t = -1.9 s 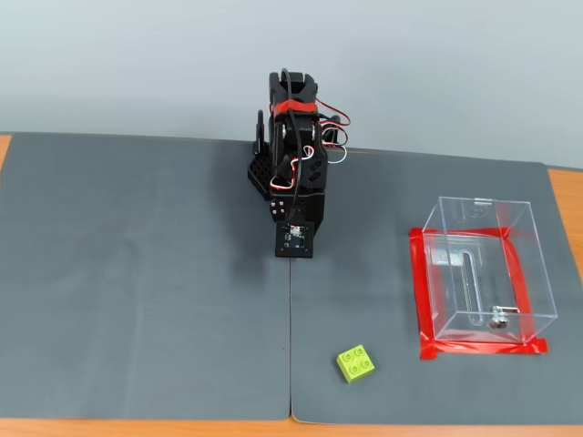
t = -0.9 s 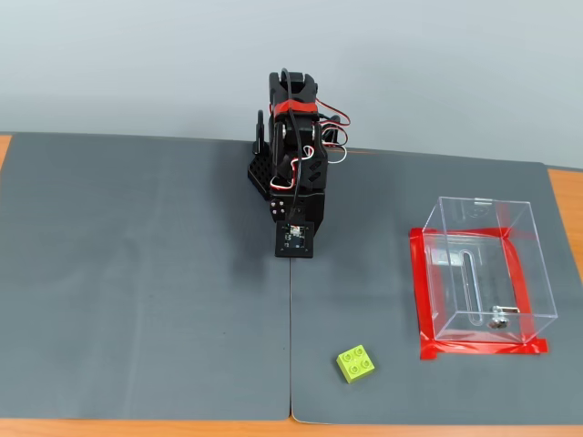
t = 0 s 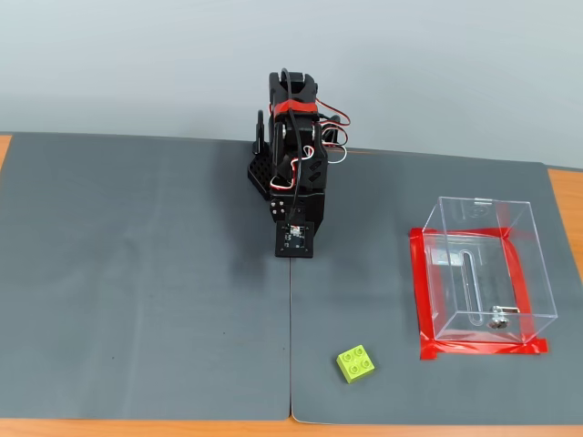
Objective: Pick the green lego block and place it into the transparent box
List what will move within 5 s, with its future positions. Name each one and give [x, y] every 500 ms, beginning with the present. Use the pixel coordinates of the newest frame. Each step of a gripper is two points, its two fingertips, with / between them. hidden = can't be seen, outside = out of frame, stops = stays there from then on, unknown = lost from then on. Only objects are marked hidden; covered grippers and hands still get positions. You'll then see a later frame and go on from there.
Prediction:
gripper: [297, 257]/[297, 257] [297, 257]/[297, 257] [297, 257]/[297, 257] [298, 254]/[298, 254] [304, 274]/[303, 274] [317, 303]/[317, 303] [361, 326]/[361, 326] [373, 343]/[357, 350] [373, 344]/[356, 353] [373, 347]/[340, 365] [373, 346]/[340, 365]

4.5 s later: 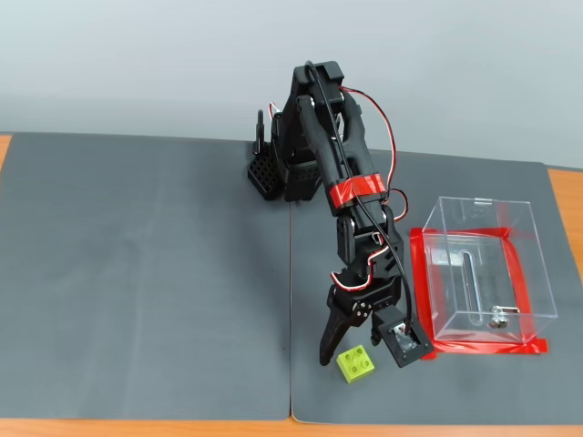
green lego block: [355, 364] [355, 364] [355, 364] [355, 364] [355, 364] [355, 364] [356, 364] [358, 363] [361, 362] [373, 362] [389, 329]
gripper: [373, 347]/[340, 365] [373, 346]/[340, 365] [375, 350]/[344, 369] [374, 352]/[343, 372] [377, 358]/[346, 378] [377, 358]/[346, 378] [375, 360]/[354, 372] [372, 361]/[354, 372] [372, 361]/[358, 369] [384, 361]/[370, 369] [400, 329]/[385, 336]

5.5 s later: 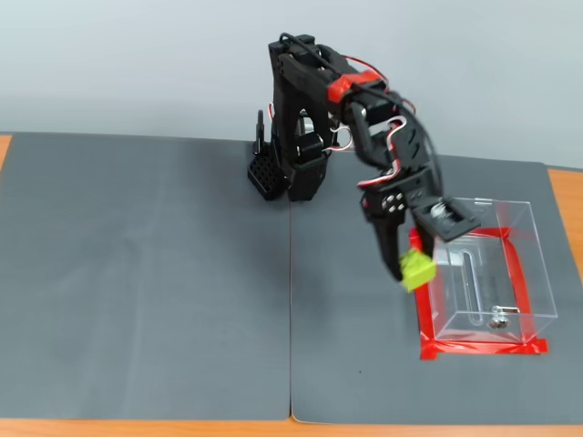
green lego block: [416, 269] [471, 231] [484, 234] [493, 242] [492, 274] [491, 290] stops
gripper: [427, 269]/[412, 278] [478, 229]/[467, 240] [499, 224]/[492, 236] [506, 232]/[500, 245] [511, 231]/[501, 253] [508, 236]/[493, 258] [463, 208]/[462, 208] [331, 203]/[331, 203] [313, 215]/[312, 215] [298, 251]/[298, 251] [289, 280]/[288, 280]

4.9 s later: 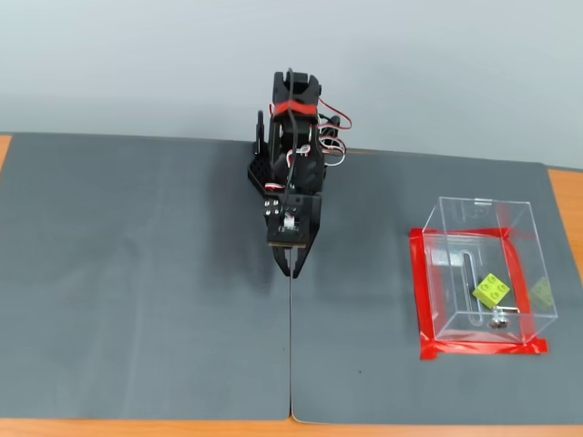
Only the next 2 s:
gripper: [290, 279]/[290, 279] [287, 274]/[287, 274] [296, 258]/[296, 258] stops

